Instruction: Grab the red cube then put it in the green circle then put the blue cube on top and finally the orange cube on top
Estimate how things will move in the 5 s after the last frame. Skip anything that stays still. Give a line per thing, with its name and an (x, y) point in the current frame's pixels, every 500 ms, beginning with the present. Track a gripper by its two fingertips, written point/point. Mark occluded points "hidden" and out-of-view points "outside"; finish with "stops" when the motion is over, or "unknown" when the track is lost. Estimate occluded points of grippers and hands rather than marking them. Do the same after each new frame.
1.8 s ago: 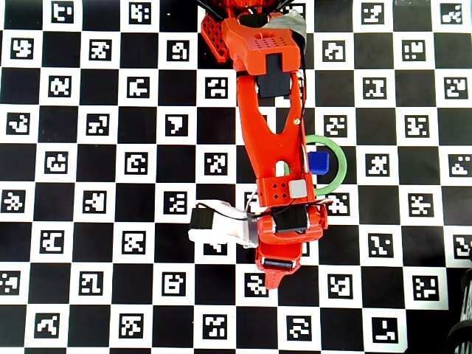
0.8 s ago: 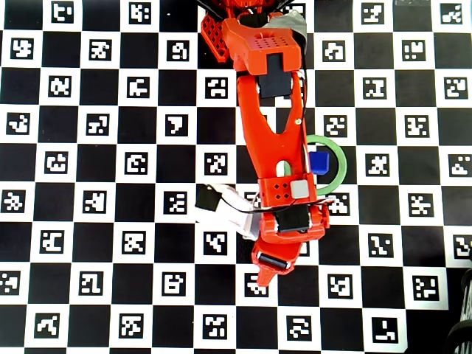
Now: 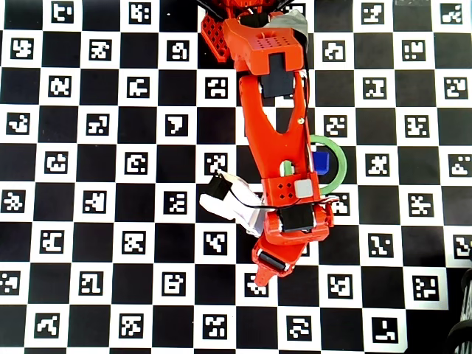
red robot gripper: (260, 285)/(281, 241) (264, 272)/(279, 241) (268, 260)/(277, 240) (272, 246)/(281, 226) (291, 204)/(296, 182) (319, 174)/(320, 151) (331, 167)/(332, 145) (330, 173)/(331, 151) (324, 174)/(325, 152) stops

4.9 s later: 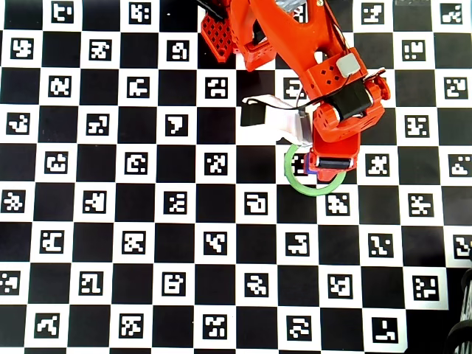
red robot gripper: (324, 175)/(325, 153) (324, 174)/(325, 152) (323, 173)/(325, 151) (324, 172)/(325, 149) (324, 184)/(327, 148) (324, 187)/(327, 148) (312, 179)/(316, 142) (297, 169)/(302, 135) (271, 162)/(277, 133) (251, 164)/(244, 158) (243, 159)/(236, 158)

